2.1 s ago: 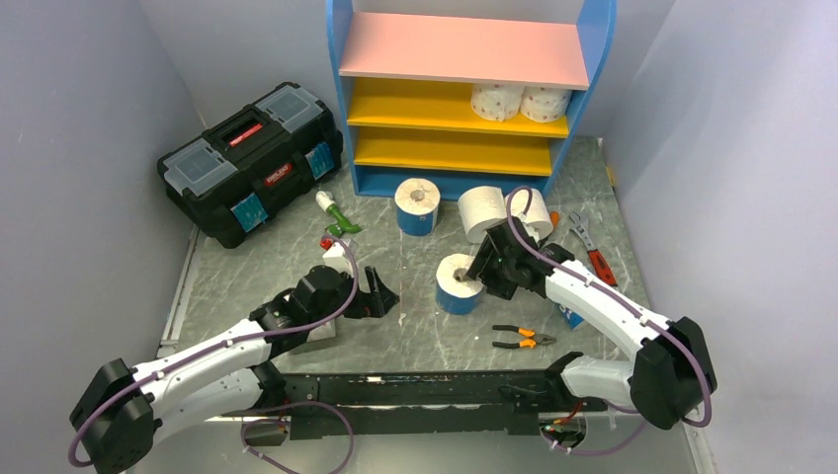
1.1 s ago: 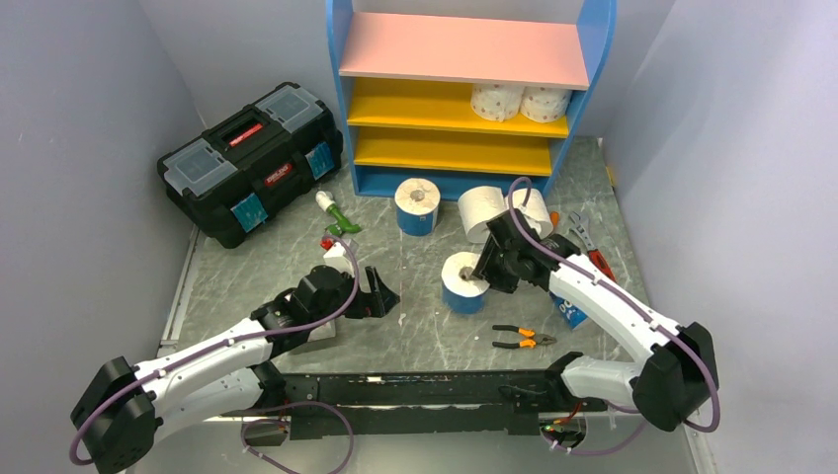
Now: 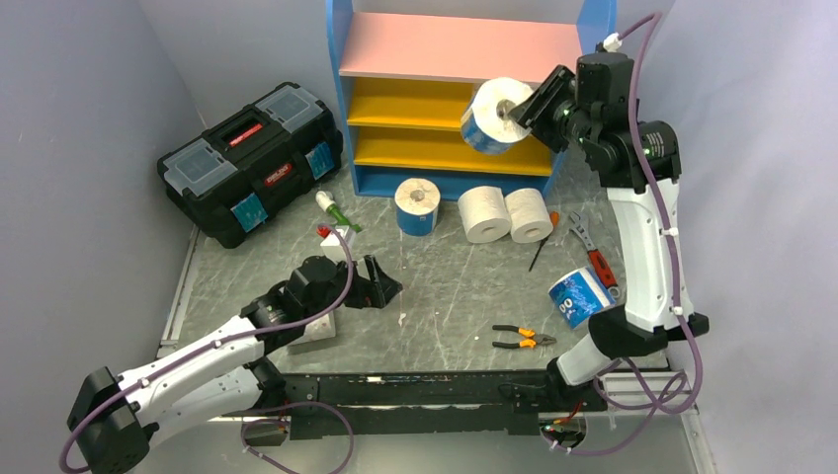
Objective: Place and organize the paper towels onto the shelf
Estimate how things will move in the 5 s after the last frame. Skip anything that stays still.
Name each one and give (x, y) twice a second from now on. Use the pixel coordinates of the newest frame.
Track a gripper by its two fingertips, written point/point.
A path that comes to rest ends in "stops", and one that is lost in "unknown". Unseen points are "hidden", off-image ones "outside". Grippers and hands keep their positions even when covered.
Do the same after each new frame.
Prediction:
blue-wrapped paper towel roll: (496, 115) (511, 93) (522, 75) (530, 66) (535, 61) (542, 55) (543, 52) (544, 50) (541, 53) (535, 53) (528, 49)
robot's right gripper: (514, 113)/(530, 125) (529, 92)/(543, 105) (542, 72)/(555, 86) (548, 63)/(561, 77) (555, 58)/(567, 73) (561, 51)/(573, 66) (569, 44)/(581, 60) (567, 41)/(578, 56) (558, 34)/(575, 57) (551, 30)/(572, 57) (543, 25)/(564, 54)

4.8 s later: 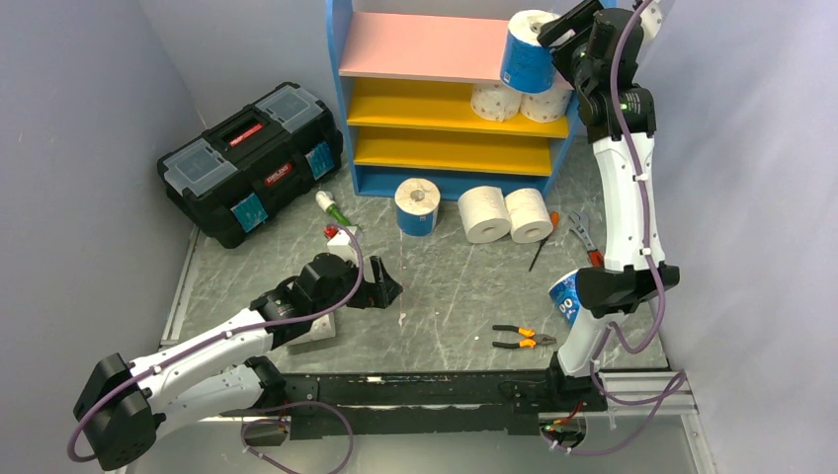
blue-wrapped paper towel roll: (530, 51) (525, 46) (524, 45) (525, 45) (525, 44) (527, 43) (529, 40) (540, 35) (552, 31) (563, 30) (564, 29)
robot's right gripper: (546, 28)/(567, 56) (538, 21)/(559, 50) (543, 17)/(564, 48) (557, 23)/(587, 55) (509, 54)/(551, 71) (503, 61)/(548, 75) (504, 58)/(549, 71) (516, 54)/(560, 70) (530, 52)/(572, 71) (541, 52)/(581, 73) (539, 54)/(579, 75)

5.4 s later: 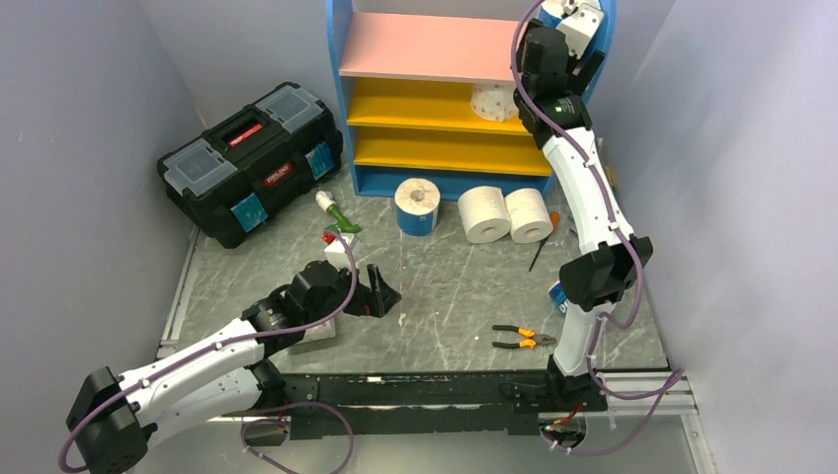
robot's left gripper: (370, 289)/(399, 295) (369, 286)/(398, 292) (359, 287)/(388, 293) (352, 290)/(383, 291) (349, 290)/(378, 285) (351, 293)/(379, 292) (345, 295)/(374, 294) stops
robot's right gripper: (538, 54)/(578, 74) (531, 52)/(575, 71) (520, 146)/(563, 161) (482, 234)/(518, 242) (463, 262)/(497, 270) (433, 223)/(463, 237) (425, 209)/(449, 231) (418, 194)/(440, 217) (417, 195)/(436, 216) (422, 198)/(439, 217) (423, 202)/(436, 216)

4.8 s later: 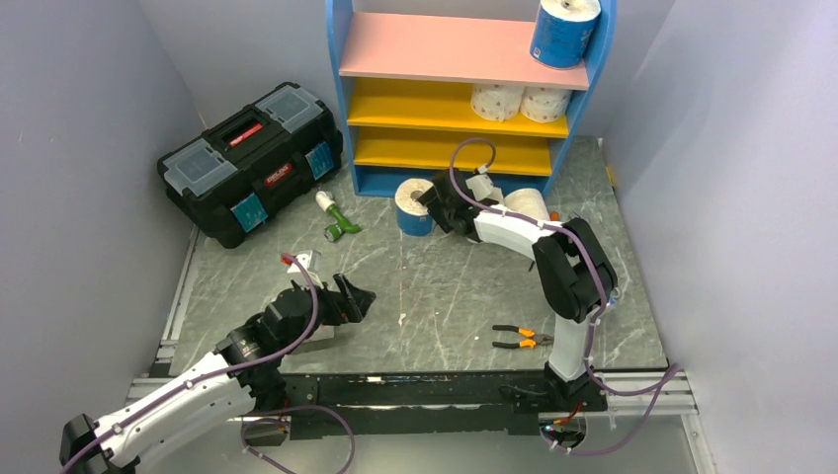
blue-wrapped paper towel roll: (416, 207) (428, 224) (455, 254) (458, 286) (445, 288) stops
robot's right gripper: (421, 200)/(435, 216) (437, 217)/(450, 228) (473, 257)/(488, 264) (463, 280)/(478, 288) (456, 265)/(488, 281) (461, 261)/(493, 275) (437, 278)/(469, 271) (453, 261)/(484, 268) (455, 279)/(480, 291) stops

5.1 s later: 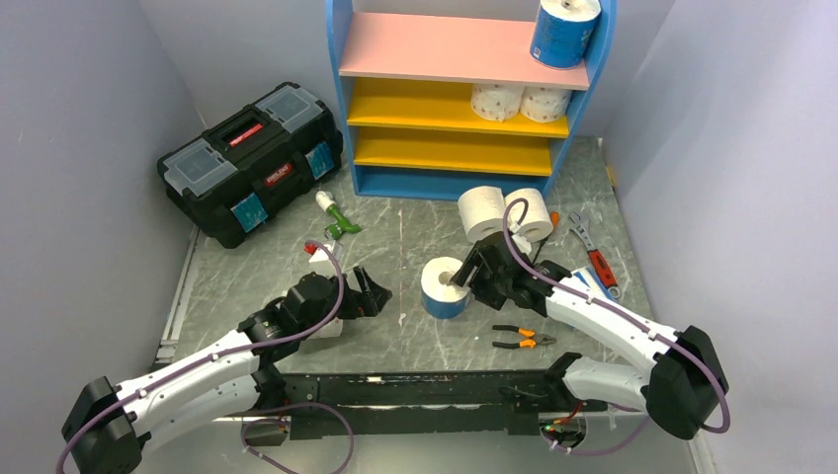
blue-wrapped paper towel roll: (445, 288) (445, 288) (448, 291) (456, 267) (479, 187) (484, 119) (499, 83) (510, 63) (513, 56) (513, 53) (513, 50)
robot's right gripper: (453, 279)/(476, 294) (452, 281)/(469, 292) (456, 284)/(471, 293) (465, 262)/(480, 274) (492, 176)/(504, 192) (500, 120)/(512, 138) (513, 83)/(525, 101) (528, 61)/(539, 80) (524, 59)/(534, 78) (528, 52)/(537, 72) (530, 51)/(538, 70)

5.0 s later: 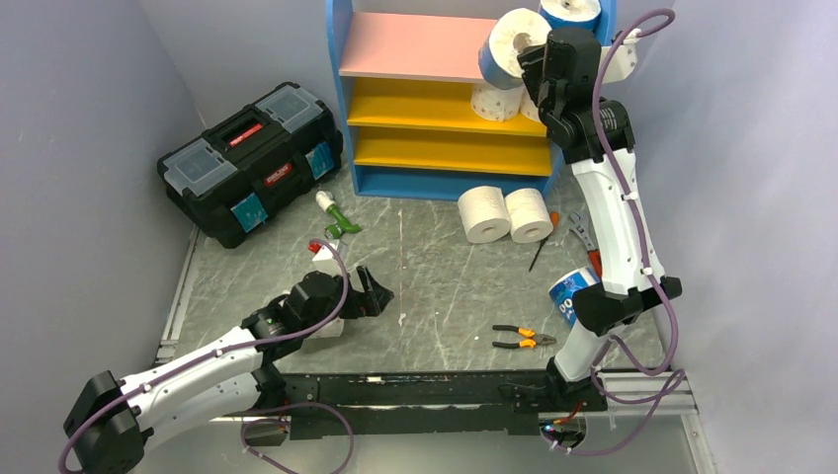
blue-wrapped paper towel roll: (513, 50) (513, 47) (509, 46) (503, 45) (497, 47) (495, 48) (495, 48) (495, 48) (494, 46) stops
robot's left gripper: (361, 293)/(391, 293) (361, 293)/(391, 293) (361, 293)/(391, 292) (361, 293)/(391, 292) (361, 292)/(391, 292) (382, 218)/(416, 224) (418, 124)/(452, 155) (427, 79)/(456, 112) (443, 53)/(471, 88) (452, 50)/(478, 83) (461, 43)/(489, 75)
robot's right gripper: (530, 51)/(538, 71) (532, 48)/(539, 68) (528, 45)/(535, 64) (523, 38)/(531, 63) (514, 32)/(526, 65) (514, 30)/(525, 63) (514, 28)/(525, 61) (517, 27)/(528, 59) (514, 25)/(524, 57) (511, 24)/(522, 56) (507, 24)/(518, 55)

